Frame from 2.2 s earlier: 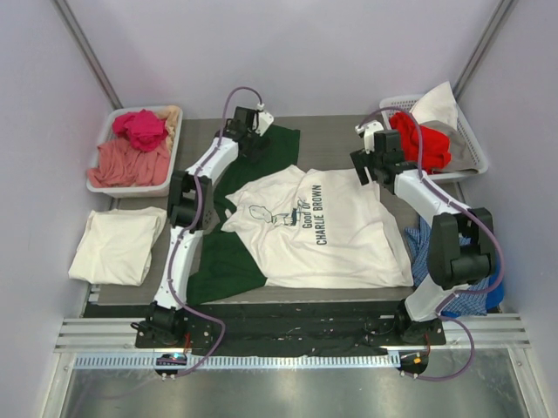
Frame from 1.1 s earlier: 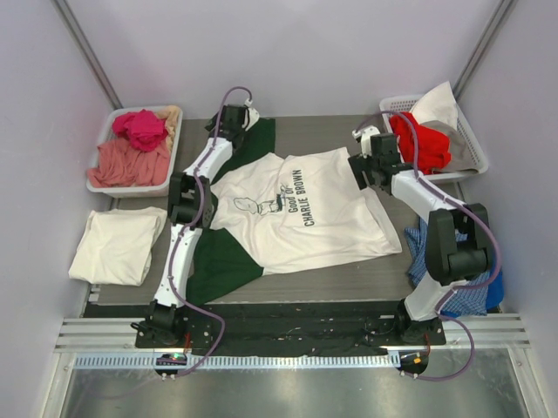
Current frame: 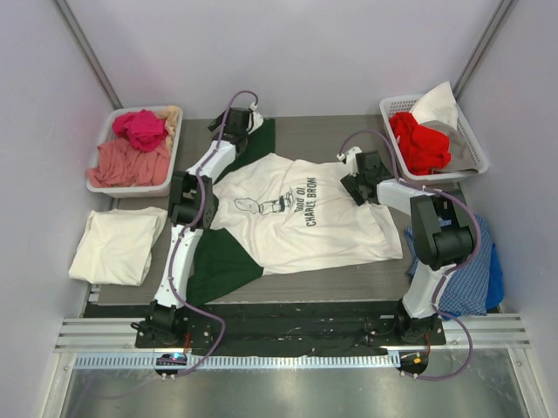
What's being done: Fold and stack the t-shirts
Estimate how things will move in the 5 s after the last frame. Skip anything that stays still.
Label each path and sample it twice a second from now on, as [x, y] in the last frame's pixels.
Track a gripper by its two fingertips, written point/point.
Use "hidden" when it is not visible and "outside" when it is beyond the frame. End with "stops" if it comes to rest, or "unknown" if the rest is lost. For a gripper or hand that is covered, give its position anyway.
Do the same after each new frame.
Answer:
white t-shirt with green sleeves: [278, 219] [279, 219] [279, 218] [278, 217] [277, 216] [277, 215] [280, 214] [283, 214] [287, 214] stops
robot's left gripper: [213, 129]/[229, 146] [211, 130]/[228, 147] [208, 132]/[225, 149] [205, 132]/[221, 149] [200, 132]/[216, 149] [202, 132]/[218, 150] [202, 133]/[218, 150] [202, 130]/[217, 149] [201, 130]/[216, 148] [199, 131]/[214, 149] [196, 136]/[212, 153]
robot's right gripper: [364, 196]/[384, 182] [378, 196]/[399, 182] [380, 190]/[401, 177] [382, 188]/[403, 175] [367, 179]/[390, 164] [362, 216]/[382, 200] [365, 219]/[385, 203] [379, 223]/[398, 207] [394, 232]/[414, 216] [395, 232]/[416, 215] [376, 177]/[398, 163]

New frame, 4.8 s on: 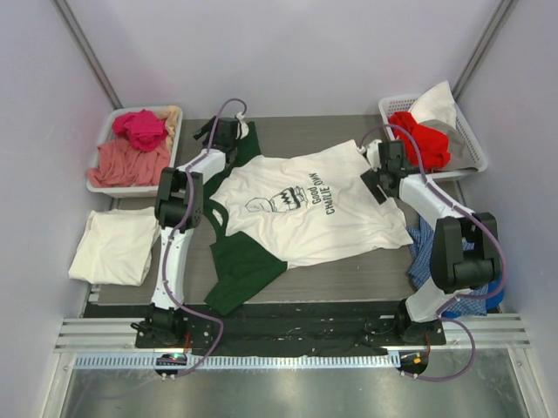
white t-shirt with green sleeves: [289, 213] [289, 213] [289, 213] [289, 213] [289, 212] [290, 208] [291, 205] [293, 200] stops
robot's left gripper: [195, 136]/[211, 153] [199, 136]/[214, 154] [199, 137]/[214, 155] [199, 137]/[214, 155] [198, 138]/[214, 155] [201, 129]/[216, 147] [201, 120]/[214, 138] [203, 114]/[215, 131] [199, 109]/[211, 124] [180, 99]/[200, 116] [204, 174]/[222, 191]
robot's right gripper: [384, 196]/[407, 181] [360, 179]/[380, 165] [351, 156]/[372, 143] [344, 151]/[364, 139] [347, 148]/[366, 135] [360, 143]/[379, 130] [361, 138]/[379, 125] [361, 135]/[379, 122] [362, 134]/[380, 121] [368, 135]/[390, 121] [361, 181]/[382, 166]

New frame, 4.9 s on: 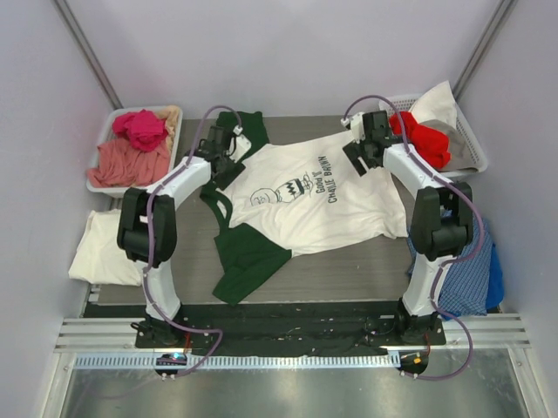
white t-shirt with green sleeves: [293, 199] [293, 199] [281, 195] [270, 192] stops
robot's left gripper: [201, 164]/[220, 182] [206, 177]/[224, 194] [194, 160]/[211, 178] [185, 153]/[202, 170] [189, 144]/[212, 162] [193, 199]/[212, 218] [205, 229]/[221, 247] [197, 242]/[211, 258] [206, 239]/[219, 252] [210, 235]/[221, 246] [213, 238]/[222, 248]
robot's right gripper: [363, 168]/[385, 154] [361, 191]/[383, 176] [363, 194]/[384, 179] [360, 195]/[381, 179] [359, 219]/[379, 203] [364, 231]/[376, 220] [369, 245]/[381, 234] [370, 249]/[382, 238] stops

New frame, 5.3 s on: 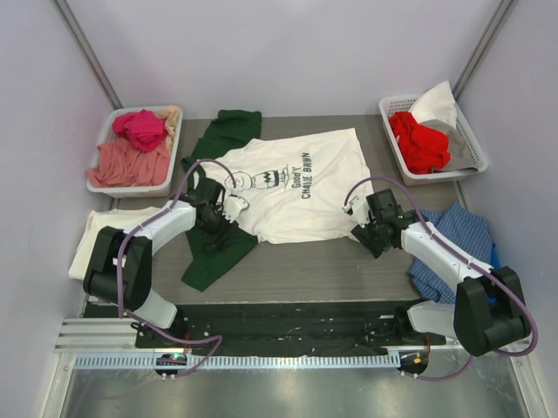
robot's left gripper: [214, 240]/[221, 247] [215, 243]/[218, 246] [217, 245]/[217, 245] [216, 245]/[216, 245] [216, 244]/[216, 245] [215, 244]/[216, 244] [214, 240]/[214, 240] [206, 234]/[206, 234] [200, 240]/[200, 240] [206, 199]/[206, 199] [215, 173]/[215, 173]
robot's right gripper: [372, 251]/[383, 240] [372, 251]/[383, 240] [373, 249]/[384, 239] [367, 245]/[378, 236] [367, 241]/[374, 235] [369, 240]/[373, 236] [377, 236]/[377, 236] [389, 234]/[389, 234] [397, 241]/[397, 241] [389, 218]/[389, 218] [377, 200]/[377, 200]

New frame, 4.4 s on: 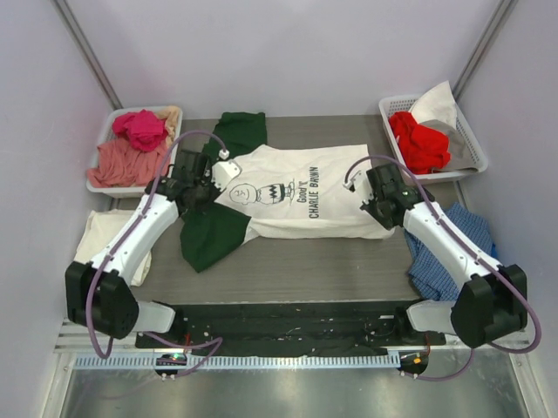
robot's left gripper: [205, 202]/[205, 202] [215, 172]/[215, 173] [212, 174]/[212, 174] [211, 175]/[211, 175] [219, 170]/[219, 170] [219, 163]/[226, 174] [210, 152]/[227, 173] [201, 174]/[221, 195] [203, 199]/[220, 221] [202, 199]/[218, 221] [197, 216]/[214, 240]
robot's right gripper: [390, 219]/[390, 219] [378, 200]/[378, 200] [370, 193]/[370, 193] [371, 192]/[371, 192] [370, 191]/[370, 191] [371, 195]/[371, 195] [367, 199]/[376, 189] [364, 204]/[385, 185] [363, 222]/[382, 202] [369, 224]/[387, 203] [376, 242]/[393, 219]

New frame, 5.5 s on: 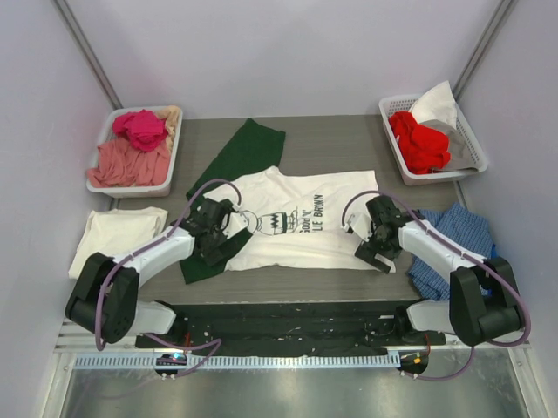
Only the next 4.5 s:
robot's left gripper: [196, 231]/[212, 255] [193, 230]/[210, 255] [201, 177]/[223, 198] [215, 107]/[240, 121] [234, 129]/[255, 141] [230, 121]/[252, 132] [233, 126]/[247, 133] [236, 132]/[247, 141] [237, 137]/[245, 145] [237, 145]/[243, 151]
robot's right gripper: [384, 267]/[398, 242] [384, 258]/[399, 233] [371, 201]/[393, 182] [360, 166]/[385, 153] [360, 172]/[385, 161] [360, 185]/[384, 173] [360, 187]/[384, 176] [361, 181]/[386, 170] [362, 186]/[387, 175] [362, 189]/[386, 178]

